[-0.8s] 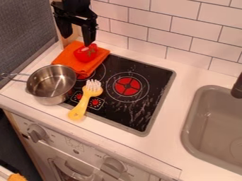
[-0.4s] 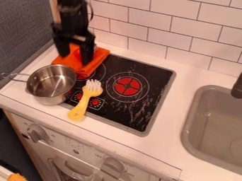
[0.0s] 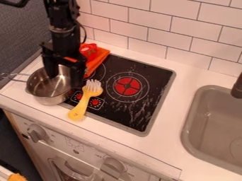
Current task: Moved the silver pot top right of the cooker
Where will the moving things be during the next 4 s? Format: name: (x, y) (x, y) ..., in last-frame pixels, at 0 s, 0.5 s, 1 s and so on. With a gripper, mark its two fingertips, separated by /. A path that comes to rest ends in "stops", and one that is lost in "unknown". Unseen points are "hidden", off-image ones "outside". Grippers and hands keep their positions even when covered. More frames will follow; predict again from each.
silver pot: (50, 84) (47, 83) (44, 82) (40, 81) (76, 56) (132, 54) (141, 65) (141, 72) (141, 74)
black robot gripper: (53, 77)/(76, 87) (54, 82)/(70, 90) (55, 88)/(64, 93) (54, 85)/(60, 90) (87, 57)/(93, 62) (138, 56)/(144, 62) (146, 70)/(151, 75) (141, 73)/(151, 82) (112, 49)/(133, 60)

